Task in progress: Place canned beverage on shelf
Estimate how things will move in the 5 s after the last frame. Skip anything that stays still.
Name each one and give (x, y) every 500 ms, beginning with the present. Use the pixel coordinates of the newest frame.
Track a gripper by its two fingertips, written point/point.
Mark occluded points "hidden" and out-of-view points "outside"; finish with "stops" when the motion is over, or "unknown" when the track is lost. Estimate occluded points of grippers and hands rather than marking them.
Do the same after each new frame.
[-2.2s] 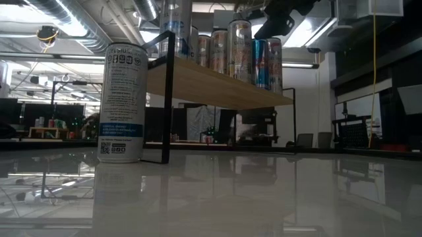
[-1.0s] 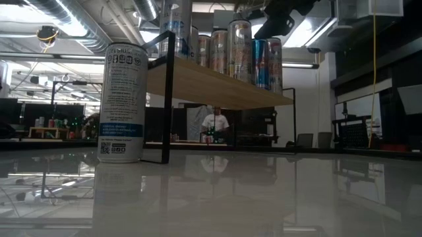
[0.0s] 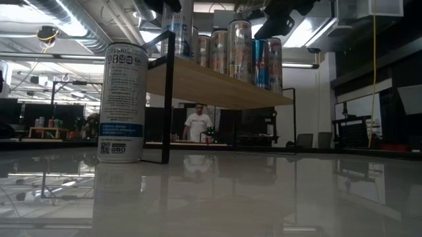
white and blue Celsius can: (177, 28) (186, 31) (194, 34) (199, 39) (200, 42) stops
robot's left gripper: (179, 23)/(179, 11) (186, 20)/(187, 11) (197, 26)/(201, 19) (197, 27)/(203, 20) (198, 36)/(207, 30) (198, 36)/(208, 30) (198, 36)/(208, 30) (198, 36)/(209, 28) (198, 36)/(209, 28) (198, 37)/(210, 27) (197, 35)/(211, 22)
robot's right gripper: (267, 14)/(257, 37) (267, 14)/(257, 37) (267, 14)/(257, 37) outside/(256, 16) outside outside outside/(343, 6) outside/(341, 30) outside/(341, 30) (375, 3)/(340, 32) (364, 23)/(333, 48)

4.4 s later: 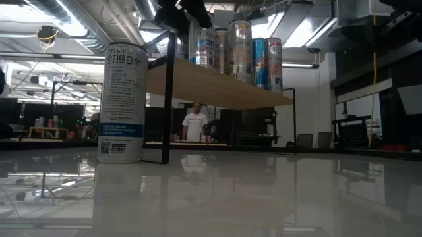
robot's left gripper: (198, 36)/(209, 28) (197, 36)/(212, 23) (196, 19)/(210, 0) outside outside (204, 16)/(209, 8) (205, 25)/(208, 23) (201, 35)/(204, 33) (199, 40)/(202, 39) (198, 28)/(200, 26) outside
robot's right gripper: (376, 1)/(340, 31) (368, 20)/(335, 45) (355, 42)/(327, 63) (351, 52)/(325, 73) (349, 54)/(325, 74) (349, 55)/(325, 75) stops

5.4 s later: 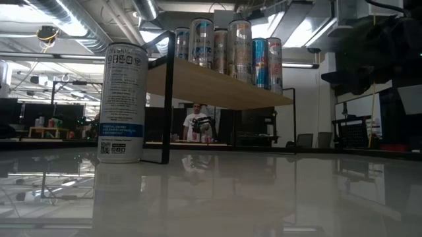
robot's left gripper: outside outside outside (156, 3)/outside (124, 16)/outside (114, 25)/outside (117, 39)/(140, 16) (118, 56)/(141, 45) (119, 61)/(144, 53) (111, 81)/(136, 78) (113, 82)/(138, 80)

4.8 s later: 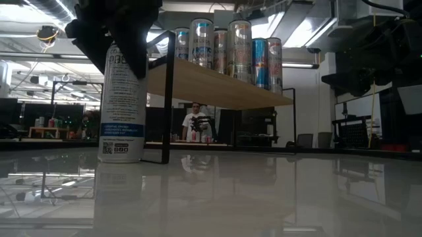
white and blue Celsius can: (123, 103) (123, 103) (121, 103) (112, 100) (104, 86) (100, 71) (36, 56) (61, 69) (77, 80) (83, 85) (84, 86)
robot's left gripper: (112, 82)/(137, 80) (113, 82)/(138, 80) (115, 83)/(133, 80) (115, 80)/(127, 77) (103, 65)/(91, 61) (123, 23)/(71, 1) (90, 12)/outside (78, 3)/outside (99, 42)/(31, 38) (119, 55)/(54, 50) (119, 54)/(50, 50)

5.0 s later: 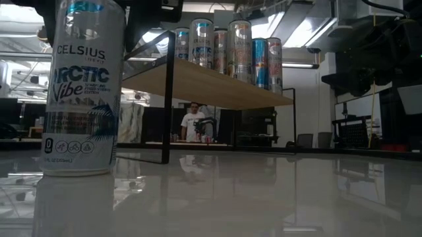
robot's left gripper: (119, 54)/(50, 50) (125, 56)/(35, 47) (135, 37)/(33, 23) outside outside outside (107, 14)/outside (104, 34)/outside (106, 39)/outside (113, 49)/(75, 10) (115, 47)/(80, 13)

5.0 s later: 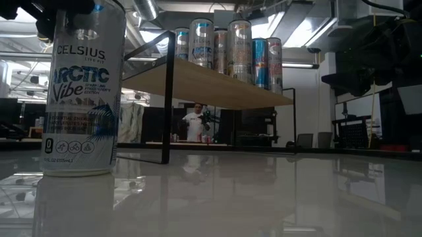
white and blue Celsius can: (84, 86) (84, 86) (90, 76) (98, 58) (107, 40) (142, 23) (194, 7) (216, 12) (219, 29) (222, 37) (222, 40)
robot's left gripper: (115, 47)/(80, 13) (117, 46)/(85, 16) (117, 47)/(89, 14) (114, 44)/(94, 19) (119, 21)/outside outside outside outside outside (232, 9)/outside (227, 17)/(234, 7)

